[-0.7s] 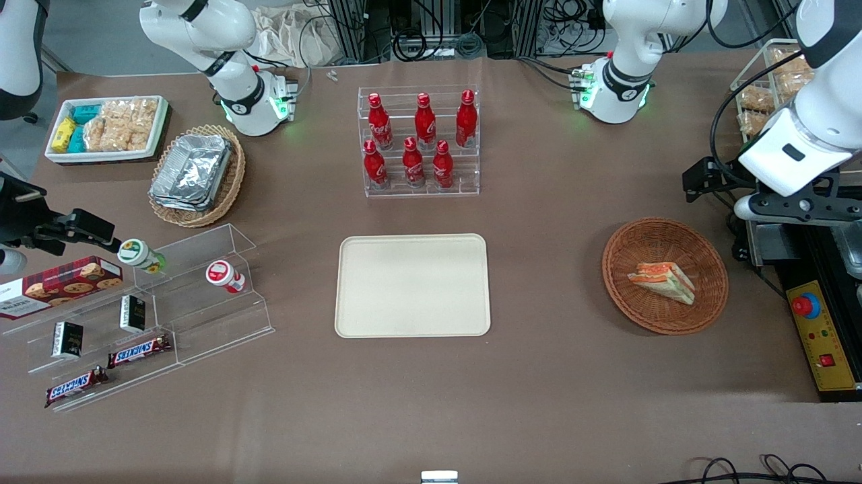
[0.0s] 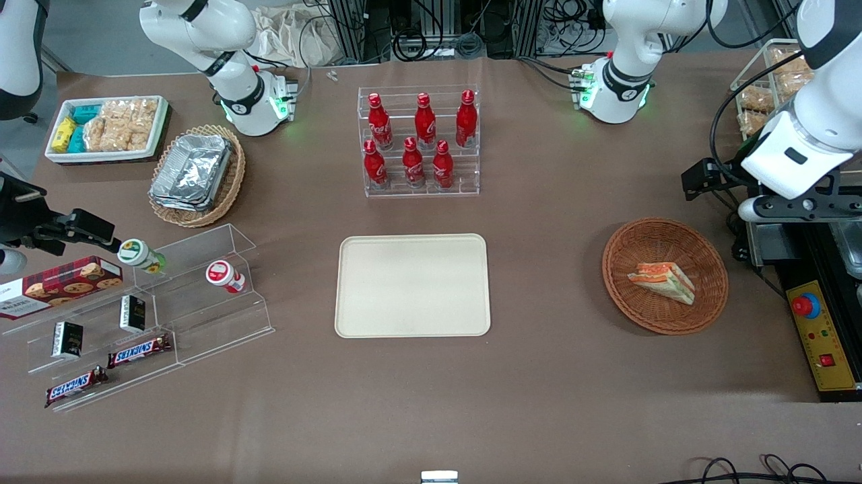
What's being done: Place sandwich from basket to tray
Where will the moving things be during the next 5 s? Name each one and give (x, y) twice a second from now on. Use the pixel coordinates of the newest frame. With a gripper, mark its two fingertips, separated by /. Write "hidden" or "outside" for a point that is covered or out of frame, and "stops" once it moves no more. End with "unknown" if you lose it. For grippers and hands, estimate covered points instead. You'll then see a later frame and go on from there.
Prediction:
wrapped triangular sandwich: (664, 280) (664, 280) (664, 280) (664, 280) (664, 280) (664, 280) (669, 280) (650, 272) (586, 261) (518, 264) (481, 272)
gripper: (686, 198)/(742, 197) (693, 221)/(740, 206) (692, 265)/(723, 235) (676, 287)/(693, 252) (664, 298)/(675, 265) (659, 294)/(670, 262) (660, 288)/(665, 275) (661, 268)/(667, 262) (570, 242)/(578, 239) (506, 243)/(514, 242) (476, 255)/(484, 256)

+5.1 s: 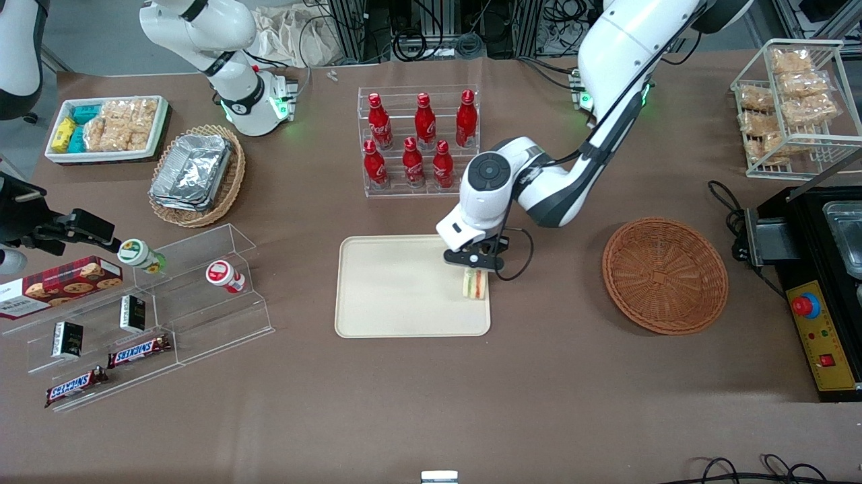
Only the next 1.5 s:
gripper: (470, 255)/(478, 257) (464, 261)/(472, 262) (454, 267)/(484, 270) (483, 261)/(527, 254)

